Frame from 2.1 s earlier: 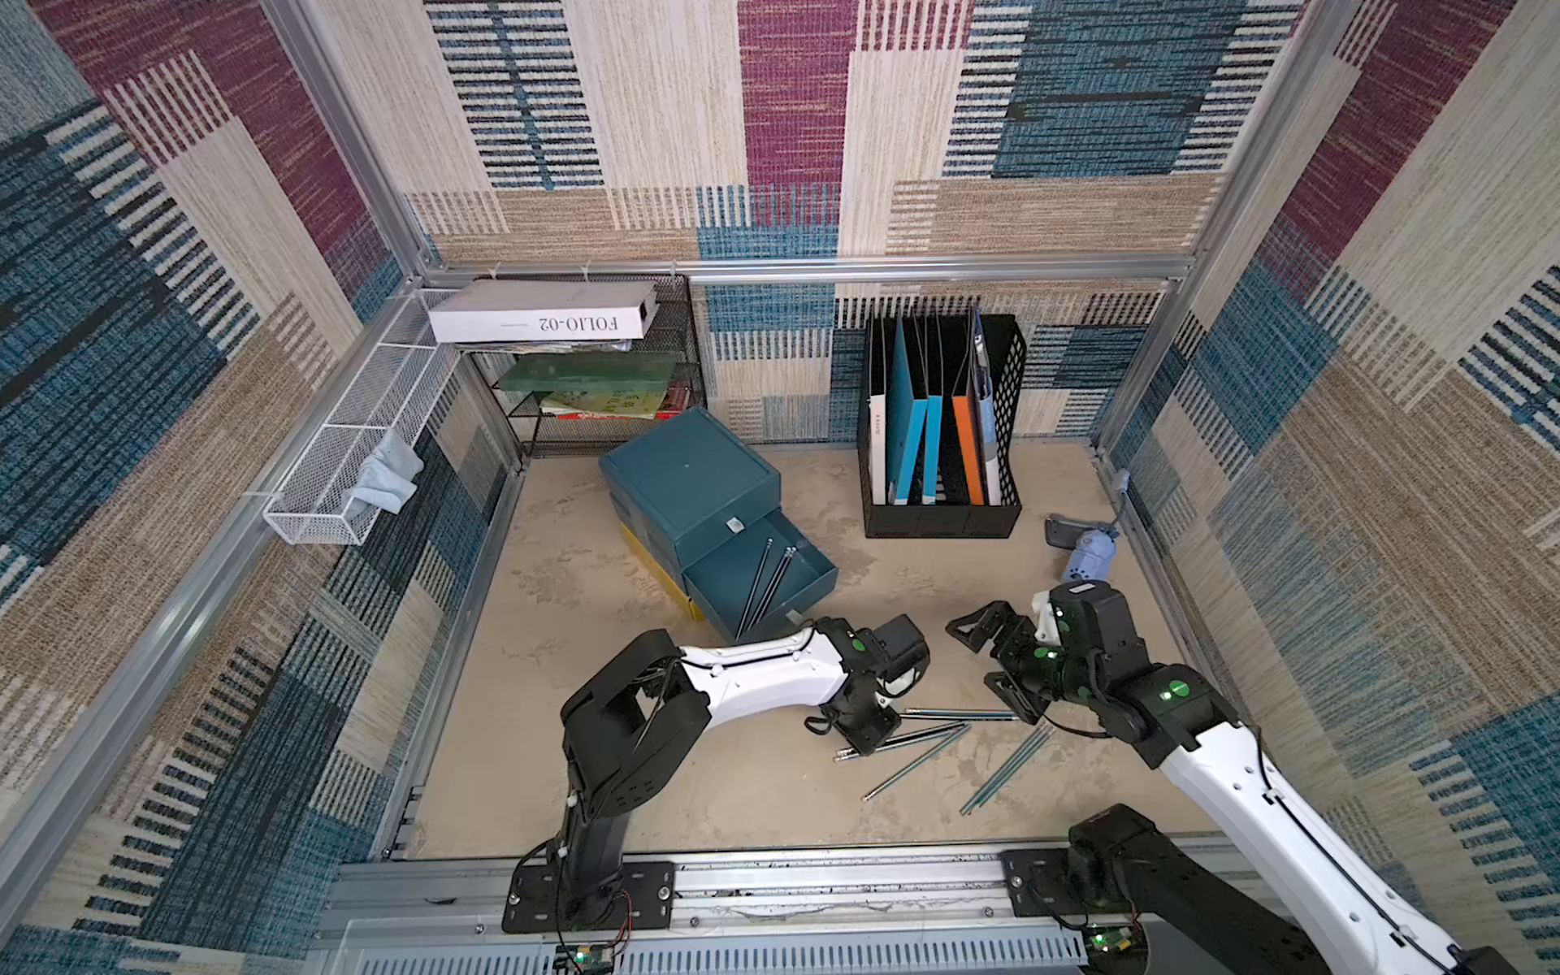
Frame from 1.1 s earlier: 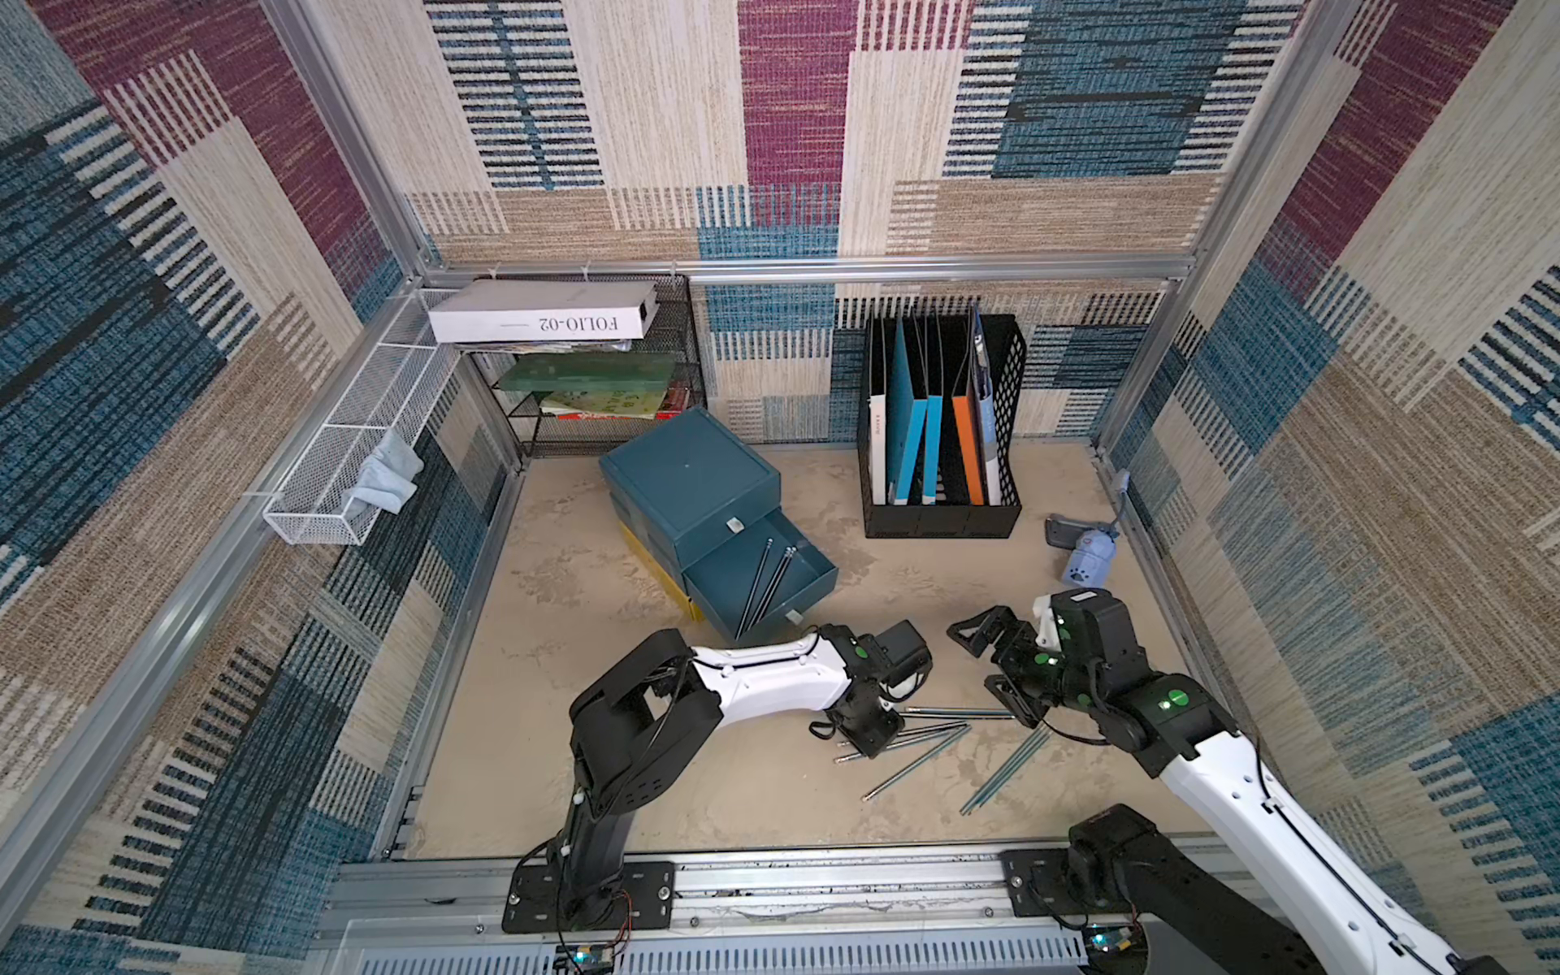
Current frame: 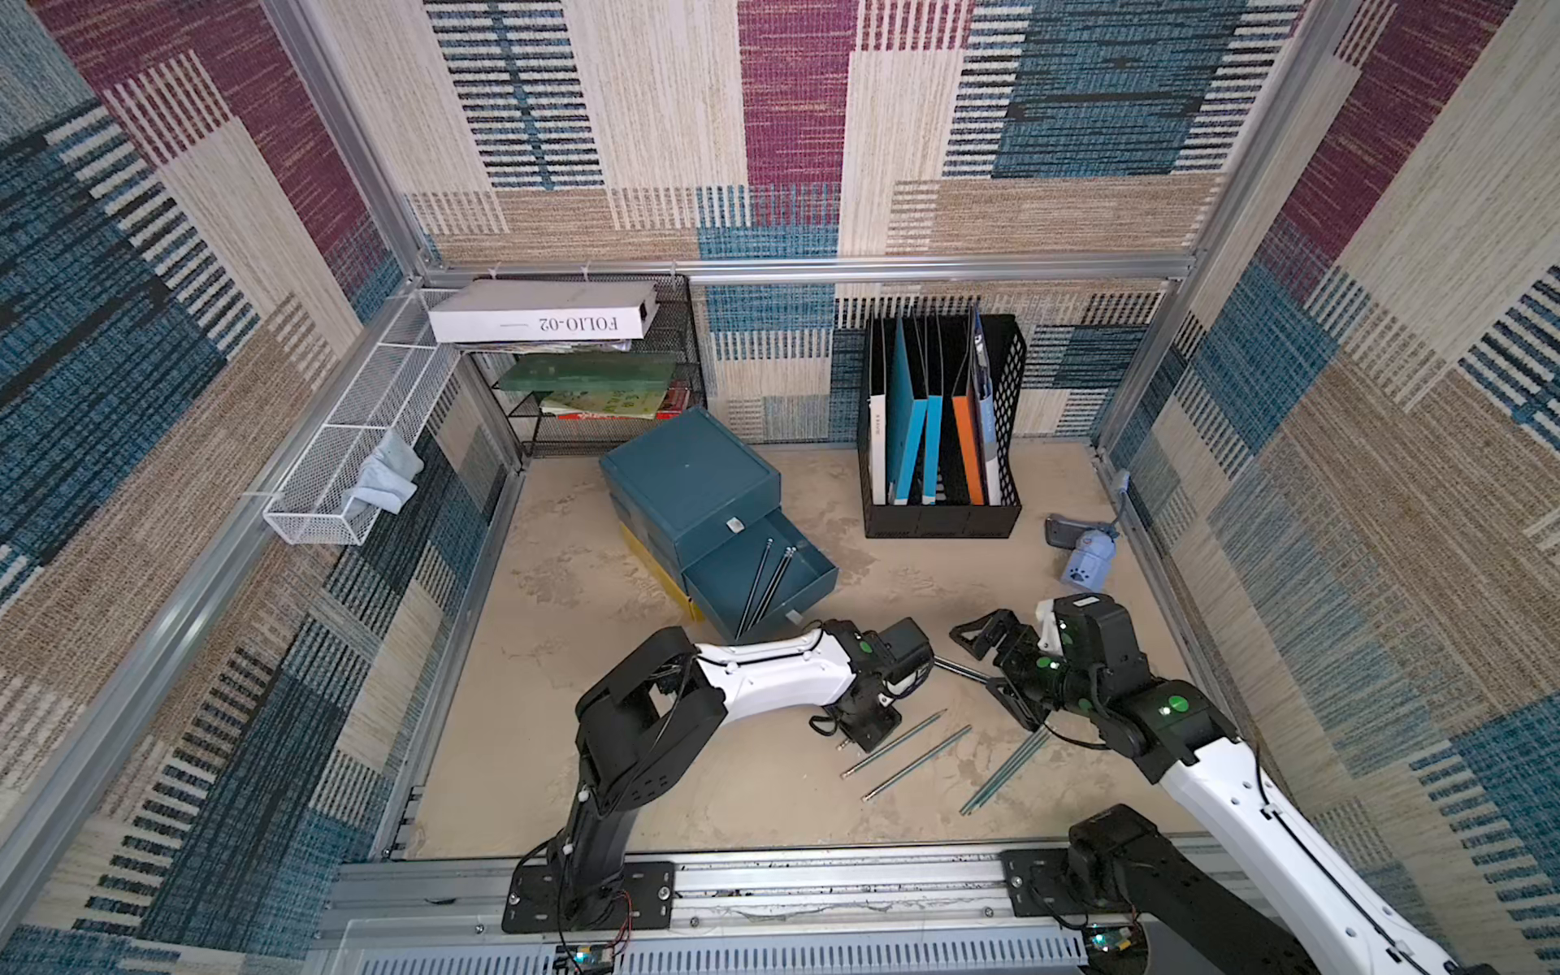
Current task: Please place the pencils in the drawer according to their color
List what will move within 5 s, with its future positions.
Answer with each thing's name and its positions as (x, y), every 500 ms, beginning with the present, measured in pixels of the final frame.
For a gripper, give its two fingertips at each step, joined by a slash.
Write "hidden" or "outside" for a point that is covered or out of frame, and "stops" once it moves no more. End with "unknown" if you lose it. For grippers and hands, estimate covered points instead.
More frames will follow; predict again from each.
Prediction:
black pencil: (877, 721) (877, 690) (830, 577) (797, 547) (773, 574) (763, 585) (763, 587) hidden (763, 587) stops
robot's left gripper: (860, 727)/(862, 730) (865, 697)/(868, 700) (834, 598)/(837, 600) (756, 557)/(760, 558) (743, 587)/(746, 588) (742, 597)/(758, 602) (752, 564)/(779, 572) (839, 596)/(866, 614) (886, 638)/(910, 659) stops
robot's right gripper: (953, 632)/(987, 683) (953, 634)/(987, 685) (955, 634)/(987, 686) (954, 632)/(986, 683) (953, 631)/(985, 683) (953, 629)/(984, 680) (952, 629)/(984, 680) (967, 630)/(1001, 682) (986, 643)/(1021, 697) (984, 652)/(1021, 706) (971, 641)/(1011, 691)

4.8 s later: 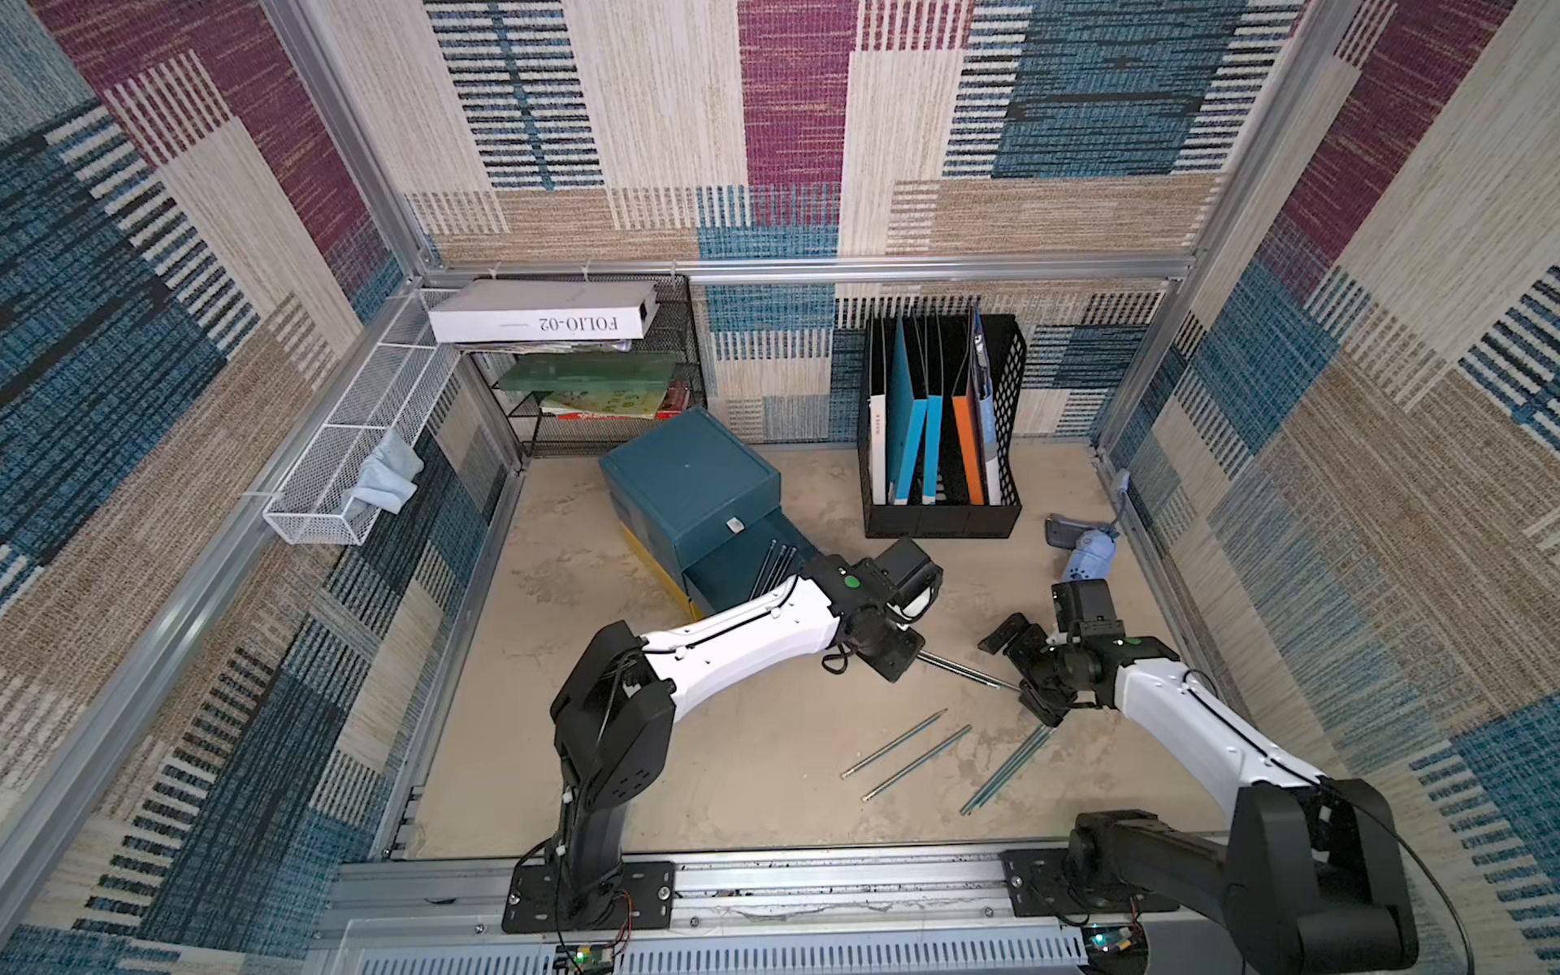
green pencil: (963, 673) (963, 656) (963, 656) (963, 656) (963, 656) (963, 656) (964, 650) (966, 641) (968, 631) stops
robot's left gripper: (883, 646)/(908, 665) (878, 650)/(902, 669) (882, 653)/(905, 673) (915, 662)/(936, 684) (948, 677)/(967, 702) (958, 672)/(974, 697) (945, 670)/(960, 695) (956, 650)/(972, 675) (960, 629)/(975, 654) (936, 628)/(952, 651) (944, 620)/(960, 643)
robot's right gripper: (981, 644)/(1020, 697) (954, 623)/(990, 672) (942, 588)/(977, 636) (963, 613)/(1000, 663) (1010, 623)/(1047, 678) (1031, 629)/(1068, 687) (1012, 610)/(1046, 666) (1007, 595)/(1038, 651) (1015, 579)/(1042, 635) (1030, 543)/(1048, 601) (1043, 555)/(1058, 614)

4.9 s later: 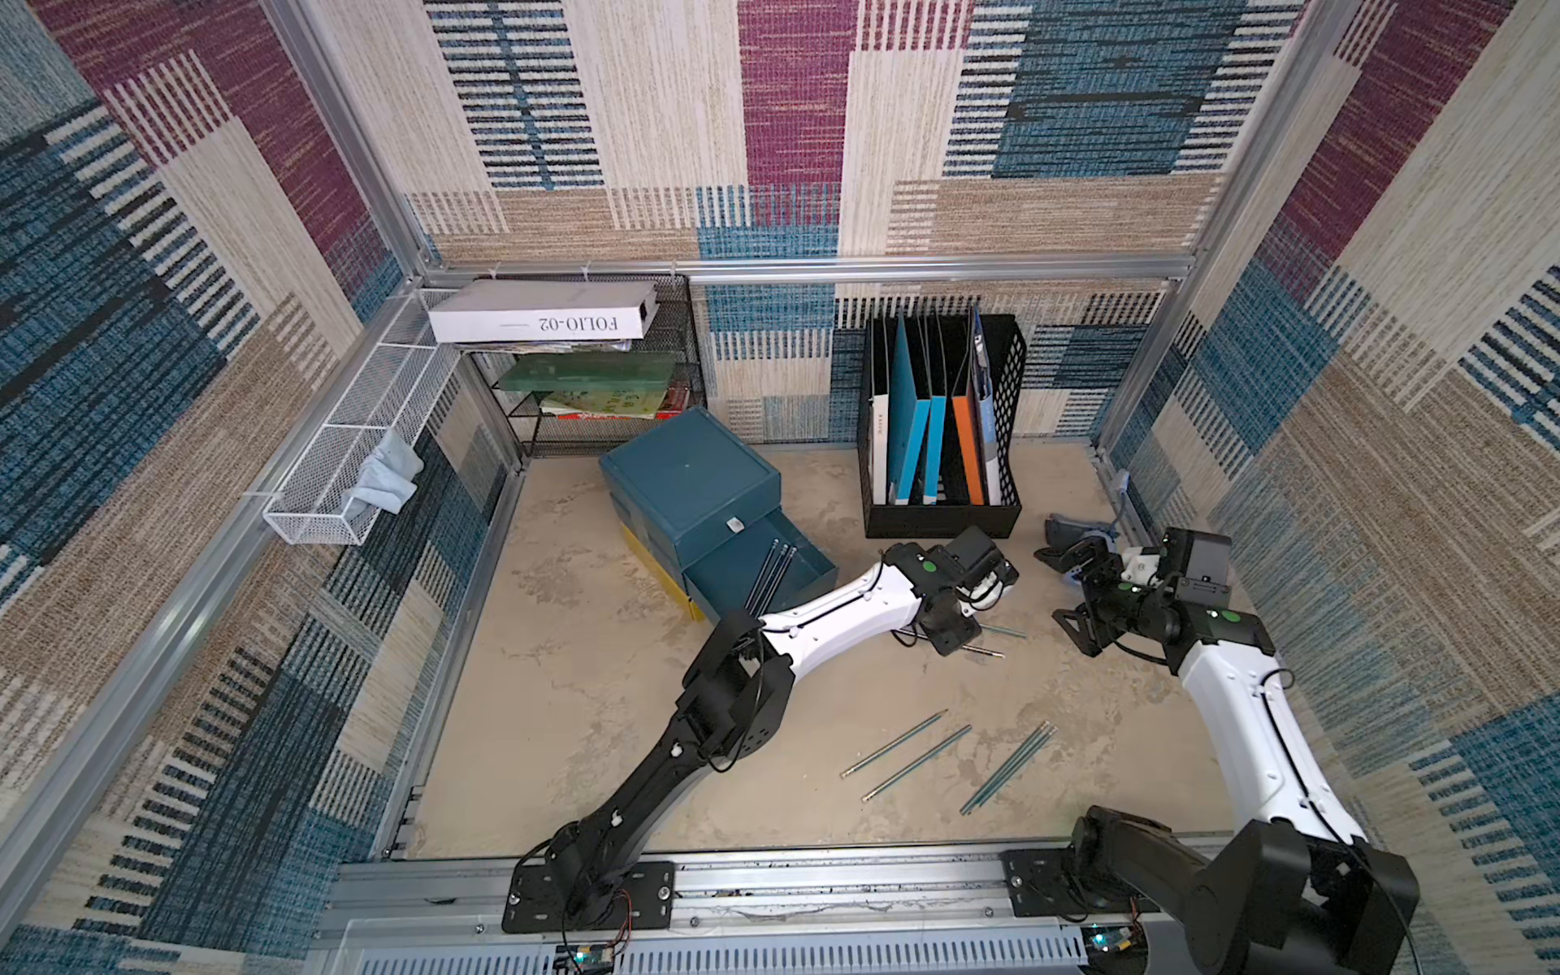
black pencil: (941, 646) (941, 646) (940, 646) (939, 646) (937, 651) (934, 656) (926, 631) (906, 602) (851, 636) (865, 636) (865, 636)
robot's left gripper: (944, 618)/(961, 641) (941, 627)/(957, 650) (937, 638)/(952, 660) (939, 645)/(948, 658) (944, 655)/(945, 657) (932, 666)/(934, 669) (942, 642)/(944, 645) (909, 574)/(912, 576) (808, 529)/(810, 530) (814, 535)/(832, 543) (863, 616)/(900, 616)
robot's right gripper: (1039, 552)/(1054, 611) (1055, 559)/(1070, 620) (1057, 562)/(1072, 624) (1057, 563)/(1072, 624) (1057, 568)/(1071, 630) (1057, 570)/(1069, 633) (1058, 569)/(1069, 631) (1045, 570)/(1054, 631) (970, 568)/(986, 623) (951, 578)/(979, 628) (992, 595)/(1027, 646)

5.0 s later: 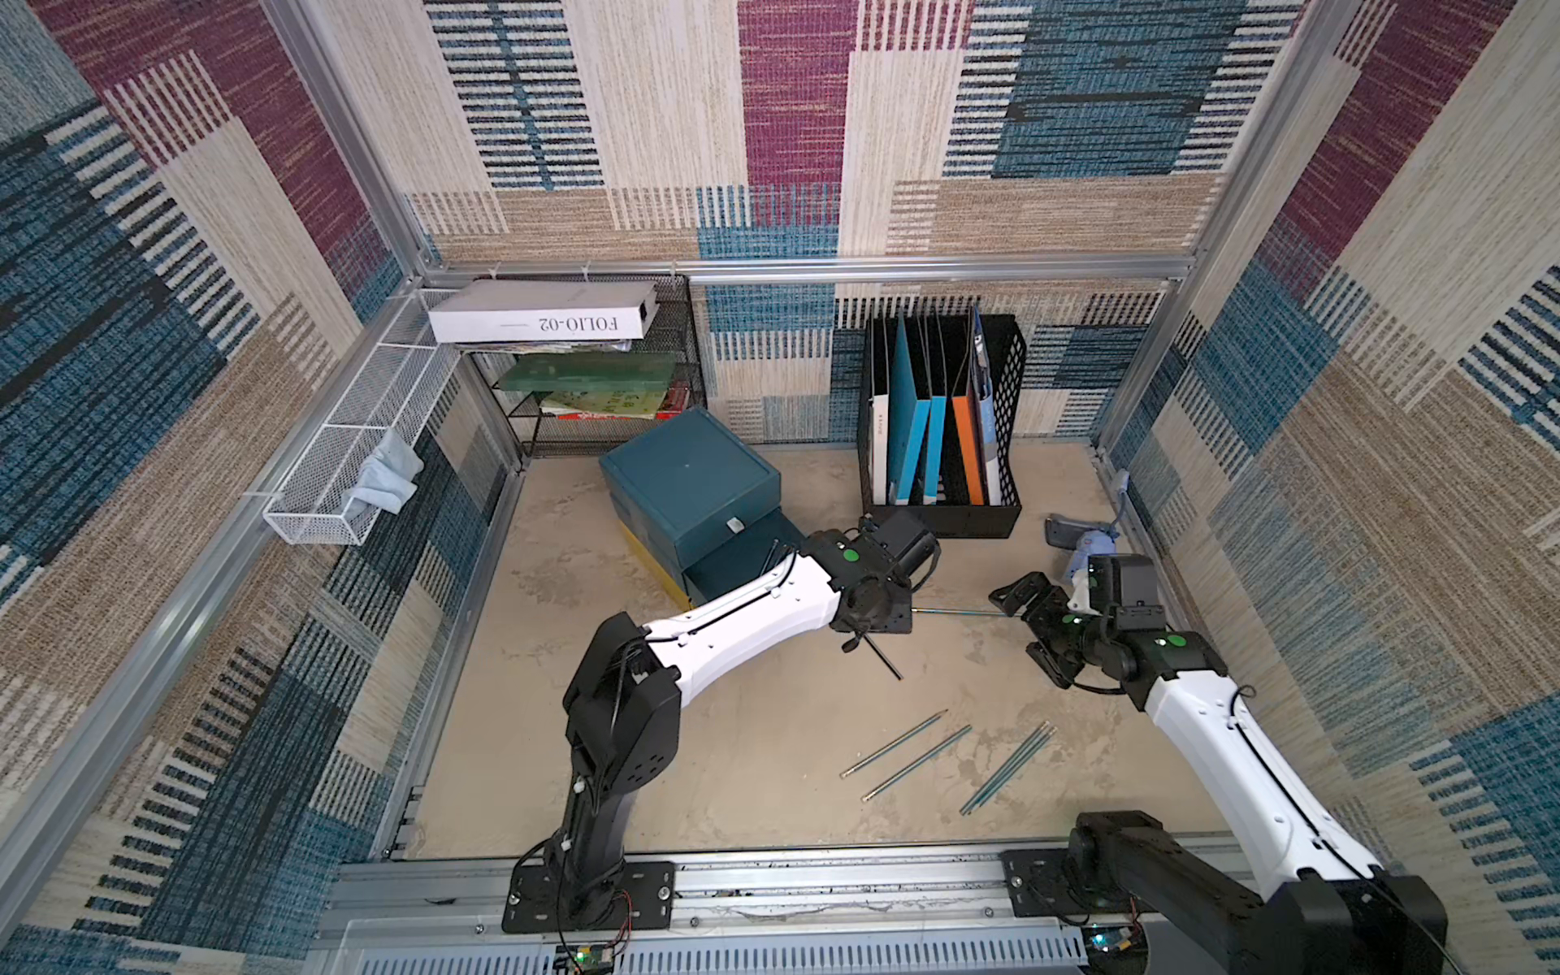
black pencil: (865, 636) (865, 636) (865, 636) (860, 639) (876, 637) (904, 612) (833, 545) (775, 562) hidden hidden (763, 590)
robot's left gripper: (863, 616)/(900, 616) (867, 659)/(898, 645) (860, 665)/(885, 652) (860, 670)/(863, 668) (881, 664)/(885, 663) (911, 636)/(915, 636) (821, 562)/(825, 563) (756, 582)/(760, 583) (732, 609)/(735, 611) (725, 596)/(762, 610) (685, 494)/(735, 490)
robot's right gripper: (991, 595)/(1027, 646) (1010, 592)/(1042, 645) (1016, 588)/(1046, 642) (1025, 579)/(1054, 634) (1027, 580)/(1055, 635) (1028, 580)/(1055, 635) (1020, 577)/(1039, 633) (957, 584)/(976, 637) (912, 578)/(935, 629) (872, 572)/(897, 621) (828, 581)/(852, 627)

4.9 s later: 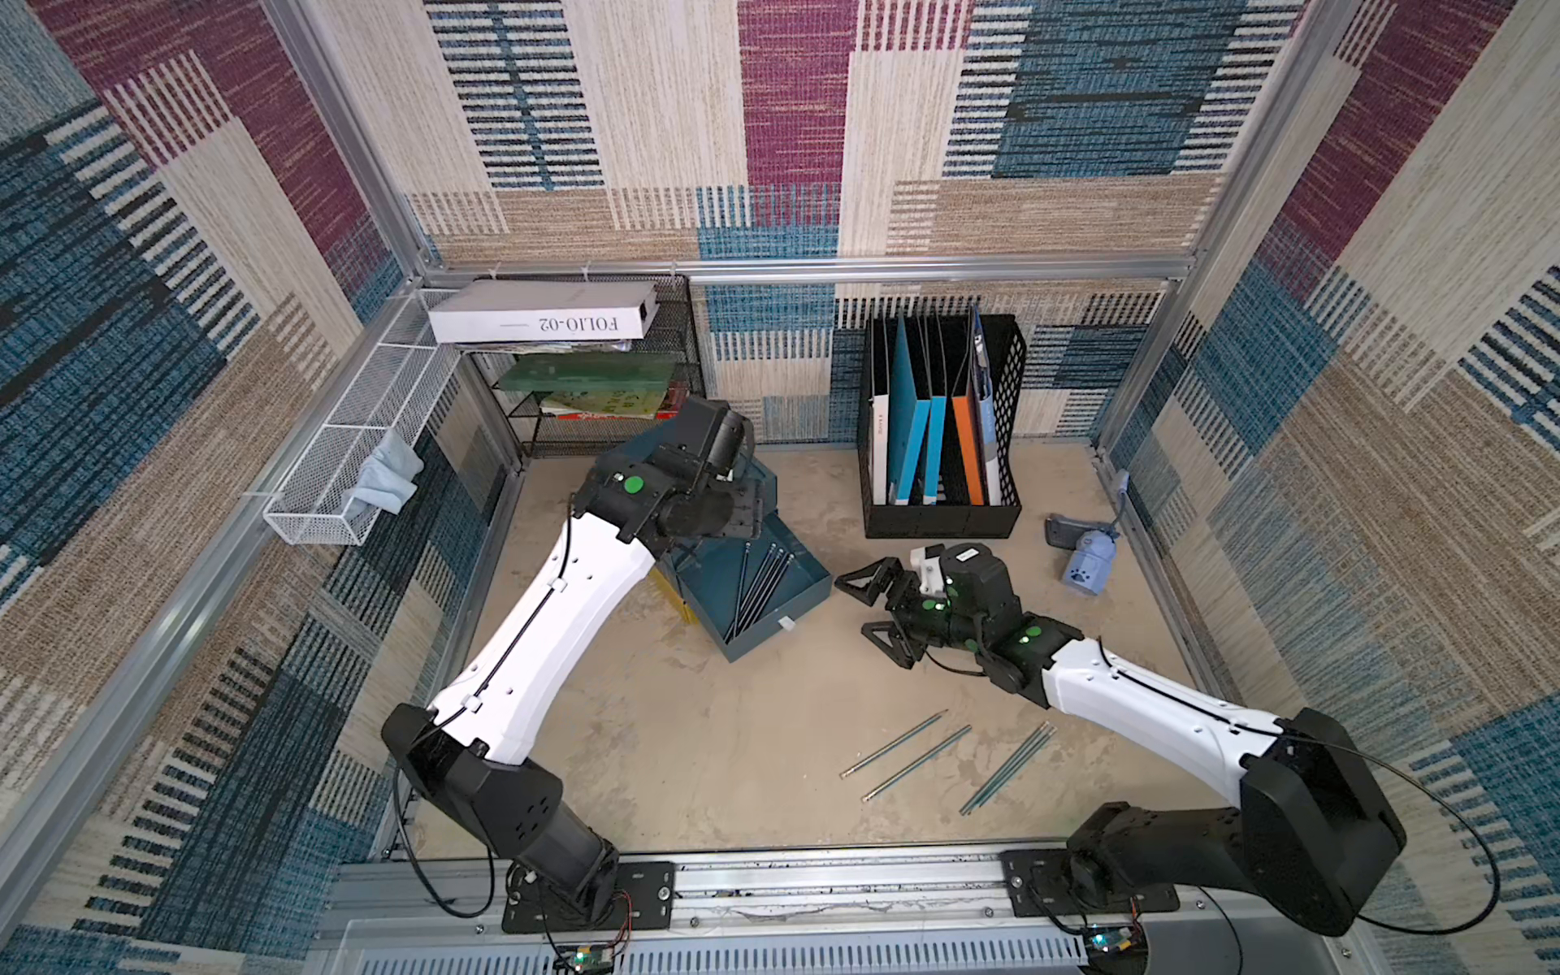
teal drawer: (751, 583) (733, 559) (716, 536) (703, 516) (707, 514) (708, 511) (710, 506) stops
robot's left gripper: (706, 507)/(756, 509) (638, 500)/(684, 489) (637, 507)/(678, 493) (643, 510)/(681, 495) (645, 507)/(682, 492) (647, 510)/(683, 496) stops
robot's right gripper: (838, 580)/(862, 627) (799, 561)/(822, 606) (752, 522)/(771, 567) (730, 486)/(738, 527) (750, 487)/(755, 523) (771, 515)/(777, 553) (747, 495)/(750, 532) (777, 523)/(780, 560) (765, 561)/(784, 602) (751, 572)/(768, 608) (744, 566)/(759, 600)

